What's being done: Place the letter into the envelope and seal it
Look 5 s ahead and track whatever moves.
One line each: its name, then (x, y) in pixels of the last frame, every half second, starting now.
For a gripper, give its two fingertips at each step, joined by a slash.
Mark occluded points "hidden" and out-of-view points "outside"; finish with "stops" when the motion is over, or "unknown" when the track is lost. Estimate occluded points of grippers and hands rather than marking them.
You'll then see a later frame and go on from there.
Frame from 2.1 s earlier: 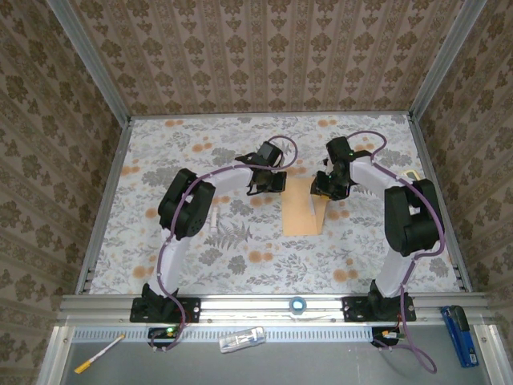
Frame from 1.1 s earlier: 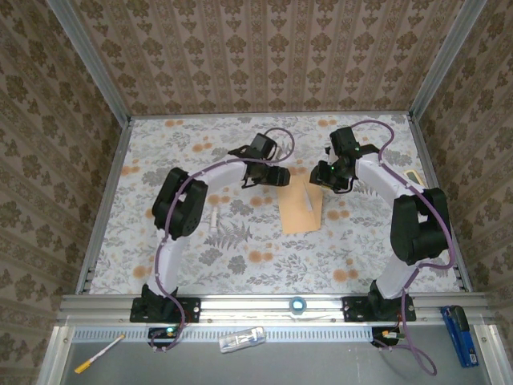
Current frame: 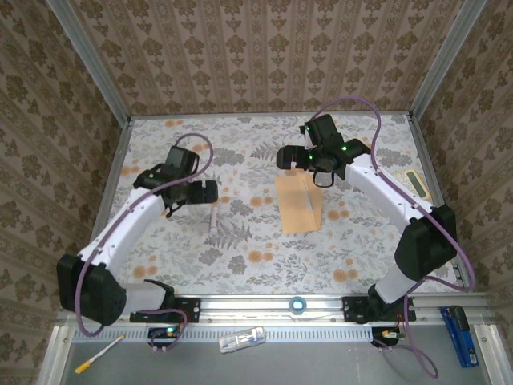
white glue stick: (214, 220) (214, 220) (214, 220) (214, 220) (214, 220) (214, 220) (214, 220) (231, 203) (249, 186) (260, 181) (266, 184)
robot's left gripper: (181, 195)/(211, 194) (188, 218)/(217, 219) (199, 219)/(219, 220) (206, 219)/(219, 219) (210, 219)/(219, 219) (211, 219)/(219, 219) (214, 217)/(219, 218) (226, 205)/(231, 205) (250, 180)/(254, 182) (258, 184)/(262, 187) (264, 186)/(267, 191)
robot's right gripper: (282, 160)/(310, 162) (281, 162)/(307, 165) (283, 165)/(309, 168) (288, 163)/(313, 168) (292, 169)/(316, 174) (293, 169)/(318, 174) (294, 168)/(318, 174) (295, 167)/(319, 173) (289, 150)/(308, 156) (281, 167)/(297, 175) (276, 173)/(291, 182)

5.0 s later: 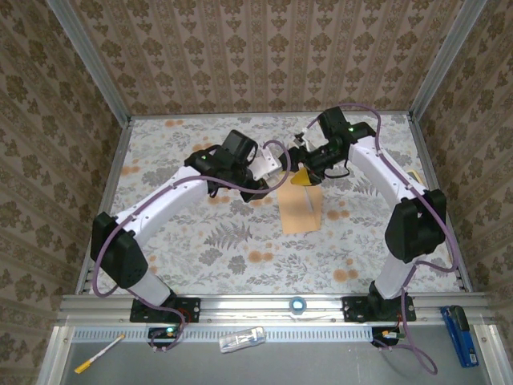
robot's right gripper: (276, 173)/(291, 182) (271, 176)/(283, 185) (270, 174)/(277, 180) (270, 176)/(276, 182) (269, 175)/(275, 181) (268, 175)/(273, 179) (268, 174)/(272, 178) (269, 174)/(272, 178) (270, 172)/(273, 176) (272, 171)/(275, 175) (274, 171)/(278, 175)

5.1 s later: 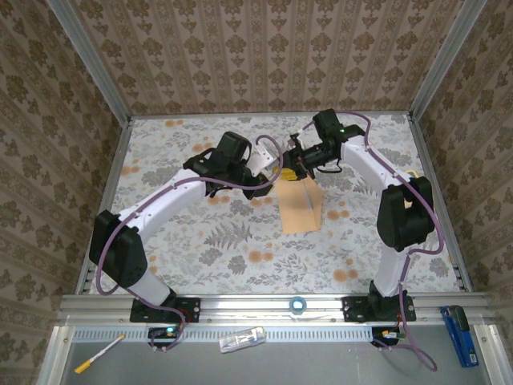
white glue stick: (268, 180) (264, 190) (261, 197) (261, 197) (260, 199) (258, 201) (257, 202) (257, 202) (258, 196) (253, 170) (255, 158)
robot's left gripper: (267, 184)/(270, 188) (259, 201)/(262, 204) (259, 201)/(262, 205) (259, 201)/(262, 205) (257, 203)/(260, 207) (256, 205)/(259, 208) (255, 205)/(258, 209) (255, 205)/(258, 208) (256, 199)/(259, 202) (251, 167)/(254, 167) (257, 154)/(260, 153)
robot's right gripper: (275, 171)/(278, 174) (290, 159)/(294, 163) (309, 167)/(314, 170) (331, 173)/(338, 175) (335, 178)/(342, 181) (336, 181)/(343, 184) (335, 184)/(344, 187) (334, 182)/(345, 186) (329, 164)/(345, 172) (307, 150)/(321, 159) (273, 162)/(284, 164)

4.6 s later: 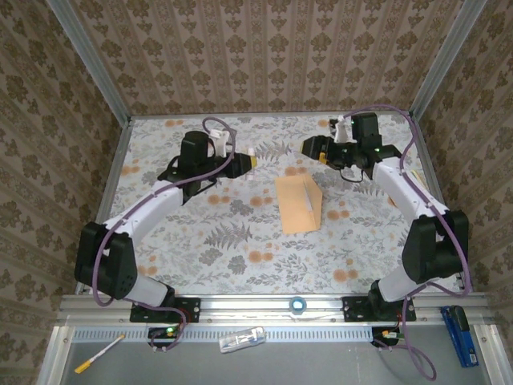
white glue stick: (252, 164) (256, 157) (260, 150) (259, 149) (259, 147) (258, 146) (256, 145) (254, 143) (254, 142) (253, 141) (253, 134)
robot's left gripper: (251, 161)/(254, 162) (259, 153)/(262, 152) (257, 149)/(260, 148) (257, 147)/(260, 145) (257, 146)/(259, 144) (257, 146)/(259, 144) (253, 143)/(256, 141) (253, 143)/(255, 141) (253, 143)/(255, 141) (252, 141)/(254, 138) (252, 132)/(254, 130)
robot's right gripper: (301, 150)/(314, 157) (268, 162)/(279, 164) (263, 163)/(273, 164) (260, 161)/(267, 162) (259, 158)/(265, 159) (259, 158)/(265, 159) (258, 157)/(264, 159) (258, 158)/(263, 159) (257, 158)/(262, 159) (256, 156)/(260, 157) (256, 148)/(258, 150)

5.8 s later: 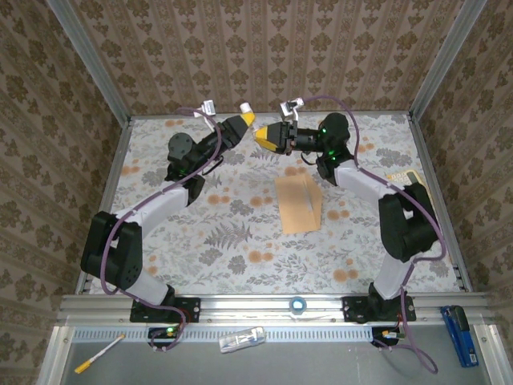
white glue stick: (252, 122) (251, 130) (252, 136) (256, 140) (255, 140) (255, 137) (254, 130) (254, 125) (252, 130) (252, 134) (255, 135)
robot's left gripper: (253, 118)/(253, 117) (252, 128)/(253, 127) (253, 137)/(255, 135) (256, 139)/(258, 137) (255, 138)/(258, 137) (255, 137)/(257, 135) (256, 128)/(257, 127) (257, 121)/(258, 120) (255, 126)/(256, 125) (254, 134)/(256, 132) (255, 134)/(257, 132)
robot's right gripper: (255, 135)/(255, 138) (260, 154)/(269, 155) (257, 163)/(266, 160) (253, 162)/(263, 159) (253, 162)/(259, 161) (253, 161)/(257, 160) (251, 154)/(253, 154) (252, 149)/(252, 150) (253, 151)/(259, 151) (256, 159)/(268, 157) (255, 160)/(263, 159)

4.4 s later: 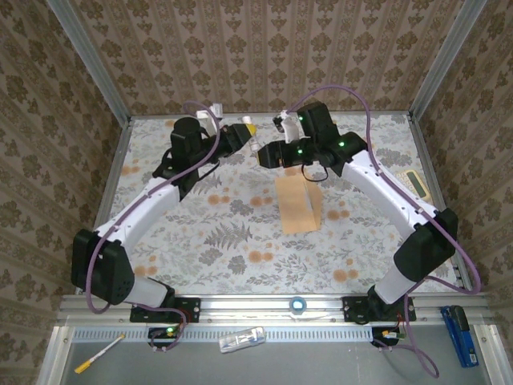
white glue stick: (251, 134) (255, 136) (254, 133) (254, 133) (255, 128) (256, 123) (259, 122) (258, 127) (257, 132) (255, 132) (253, 126)
robot's left gripper: (251, 132)/(253, 130) (255, 134)/(257, 132) (254, 132)/(257, 130) (254, 131)/(256, 130) (256, 126)/(258, 125) (258, 120)/(259, 119) (261, 120)/(262, 119) (261, 133)/(262, 132) (258, 131)/(260, 130) (256, 129)/(258, 128) (256, 123)/(257, 123)
robot's right gripper: (258, 159)/(270, 157) (255, 161)/(264, 159) (253, 158)/(261, 156) (252, 158)/(257, 156) (254, 153)/(256, 153) (254, 150)/(254, 150) (255, 150)/(256, 150) (261, 151)/(267, 151) (250, 156)/(257, 156) (249, 154)/(253, 153) (249, 148)/(251, 148)

